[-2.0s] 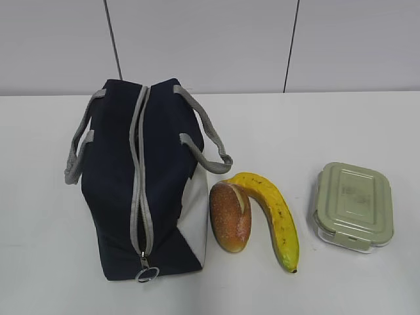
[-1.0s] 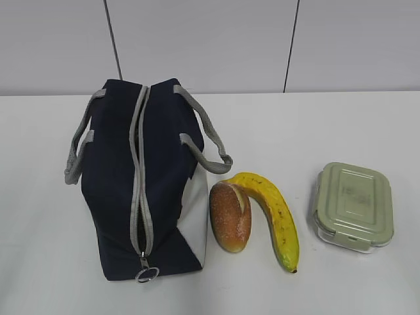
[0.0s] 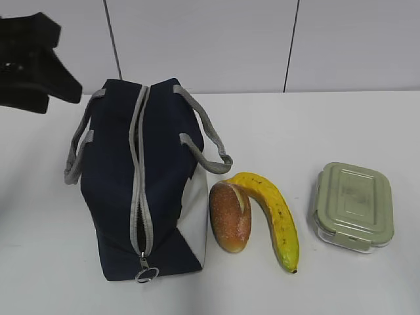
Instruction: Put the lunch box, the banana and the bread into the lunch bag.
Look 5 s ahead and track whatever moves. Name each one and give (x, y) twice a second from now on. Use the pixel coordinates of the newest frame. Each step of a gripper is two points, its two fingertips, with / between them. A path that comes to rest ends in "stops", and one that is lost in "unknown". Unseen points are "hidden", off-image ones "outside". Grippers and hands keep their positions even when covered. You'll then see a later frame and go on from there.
robot's left gripper: (51, 108)/(78, 99) (94, 117)/(120, 109) (103, 131)/(118, 127) (113, 128)/(113, 128) (114, 127)/(114, 127) stops
robot's right gripper: outside outside outside outside outside outside (368, 206)/(405, 214) (364, 188)/(394, 204) (375, 186)/(401, 205) (373, 198)/(398, 216) (356, 199)/(382, 221)

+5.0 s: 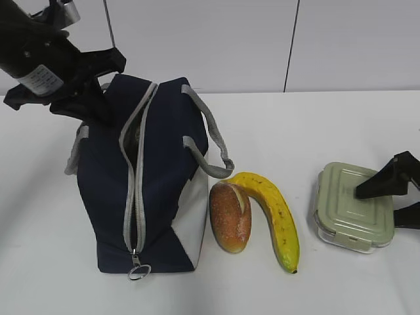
navy lunch bag: (146, 175) (145, 175) (145, 175) (151, 172) (156, 168) (160, 169) (167, 170) stops
green-lidded lunch box: (354, 207) (343, 202) (331, 168) (286, 102) (219, 68) (190, 96) (187, 140) (163, 149) (157, 158) (156, 167) (158, 173)
brown bread roll: (230, 217) (230, 217) (230, 217) (232, 217) (233, 217) (236, 215) (242, 213) stops
robot's left gripper: (115, 123)/(115, 123) (113, 123)/(113, 123) (113, 124)/(113, 124) (121, 118)/(121, 118) (129, 113)/(129, 113) stops
robot's right gripper: (357, 199)/(383, 221) (354, 202)/(371, 218) (344, 172)/(354, 189) (299, 106)/(306, 123) (233, 40)/(242, 65) (214, 92)/(228, 112) (199, 128)/(218, 144) (167, 130)/(187, 144) (162, 150)/(181, 163) (163, 164)/(182, 175) (159, 165)/(183, 177)

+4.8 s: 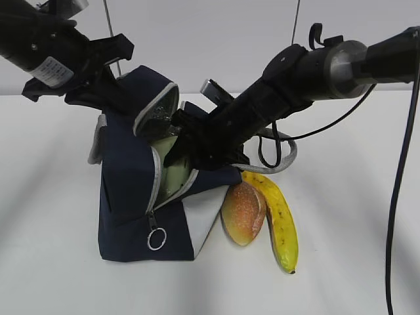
navy lunch bag: (167, 167) (165, 167) (163, 167) stops
green-lidded lunch box: (157, 171) (161, 179) (161, 182) stops
yellow banana: (270, 215) (270, 215) (270, 215) (270, 215) (270, 215) (270, 215) (286, 204) (315, 183) (311, 163) (238, 142) (200, 136)
brown bread roll: (243, 213) (239, 214) (236, 215) (235, 215) (235, 215) (235, 215) (234, 216) (234, 218) stops
robot's left gripper: (131, 110)/(131, 110) (131, 111)/(131, 111) (127, 115)/(127, 115) stops
robot's right gripper: (164, 166)/(185, 177) (155, 150)/(180, 161) (211, 126)/(240, 128) (266, 195)/(297, 189) (263, 216)/(290, 208) (260, 215)/(285, 206) (258, 216)/(283, 208) (281, 219)/(297, 213) (313, 143)/(332, 139) (212, 118)/(231, 126) (194, 152)/(213, 161)

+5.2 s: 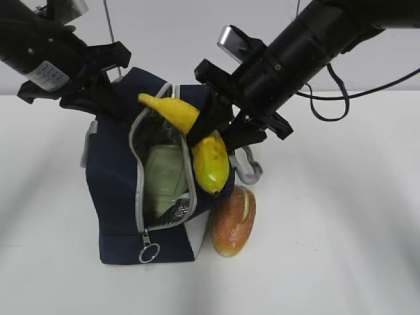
yellow banana: (196, 138) (211, 139) (198, 134) (177, 123) (176, 141) (171, 155) (170, 155) (169, 155) (168, 156) stops
robot's right gripper: (188, 147)/(207, 156) (205, 144)/(224, 150) (190, 138)/(208, 146) (165, 121)/(182, 134) (155, 114)/(187, 136) (191, 93)/(221, 102) (253, 106)/(285, 108) (276, 184)/(309, 185) (243, 194)/(279, 203) (222, 207)/(259, 218) (216, 214)/(246, 225)

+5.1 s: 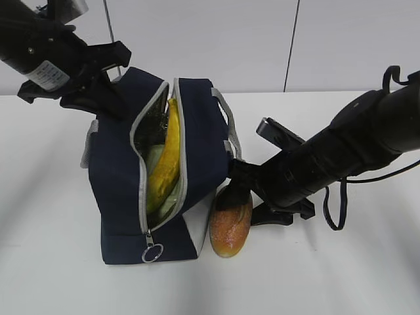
brown bread roll: (231, 221) (273, 199) (295, 138) (309, 69) (287, 39) (260, 19) (247, 4) (212, 39) (177, 121) (160, 148) (147, 156)
robot's right gripper: (217, 214)/(244, 224) (255, 196)/(281, 201) (280, 142)/(306, 147) (293, 63)/(322, 67) (282, 16)/(310, 27) outside/(271, 18) outside (204, 12)/(229, 34) (158, 116)/(183, 129) (149, 128)/(183, 146) (180, 91)/(213, 101)

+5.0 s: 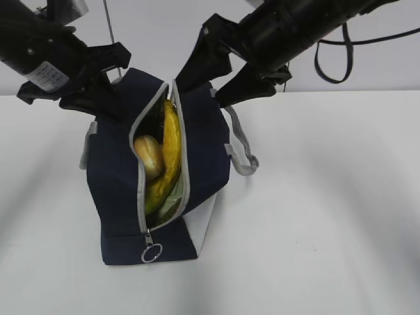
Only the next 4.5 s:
navy lunch bag: (159, 167) (159, 167) (159, 167) (162, 164) (187, 152) (215, 139) (223, 141) (231, 143) stops
yellow banana: (167, 158) (167, 158) (167, 158) (171, 155) (194, 144) (222, 134) (230, 134) (238, 133) (243, 133) hidden
brown bread roll: (147, 156) (147, 156) (147, 156) (152, 155) (177, 150) (206, 142) (214, 137) (221, 132) (226, 131) (226, 134)
robot's left gripper: (126, 117)/(126, 117) (126, 117)/(126, 117) (126, 117)/(126, 117) (128, 116)/(128, 116) (155, 96)/(155, 96) (207, 75)/(207, 75) (220, 86)/(220, 86) (214, 90)/(214, 90) (199, 94)/(212, 90) (188, 89)/(210, 86)
robot's right gripper: (180, 91)/(213, 101) (214, 108)/(246, 110) (193, 129)/(222, 137) (200, 137)/(200, 137) (222, 122)/(222, 123) (260, 99)/(260, 99) (273, 92)/(273, 92) (264, 107)/(264, 107) (250, 107)/(273, 105) (262, 82)/(290, 81)

